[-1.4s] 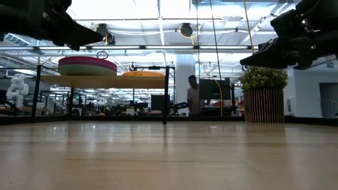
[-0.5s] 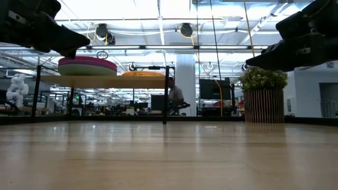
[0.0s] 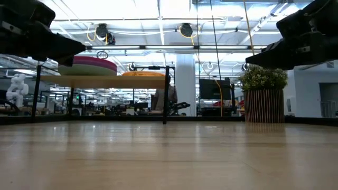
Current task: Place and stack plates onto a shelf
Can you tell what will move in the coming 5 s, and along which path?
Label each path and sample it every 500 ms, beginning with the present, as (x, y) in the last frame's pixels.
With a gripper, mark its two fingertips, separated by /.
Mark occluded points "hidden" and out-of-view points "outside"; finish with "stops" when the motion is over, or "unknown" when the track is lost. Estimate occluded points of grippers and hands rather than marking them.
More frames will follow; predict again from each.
robot's left gripper: (85, 47)/(81, 44) (76, 30)/(71, 27) (75, 37)/(72, 35) (81, 40)/(78, 38) (79, 41)/(76, 40) (80, 43)/(77, 41) (81, 40)/(78, 38) stops
robot's right gripper: (249, 66)/(249, 66) (250, 67)/(250, 67) (254, 71)/(254, 71) (254, 71)/(254, 71) (253, 68)/(253, 68) (252, 68)/(252, 68) (254, 69)/(254, 69) (261, 58)/(261, 58) (273, 48)/(273, 48) (265, 54)/(265, 54) (264, 53)/(264, 53)

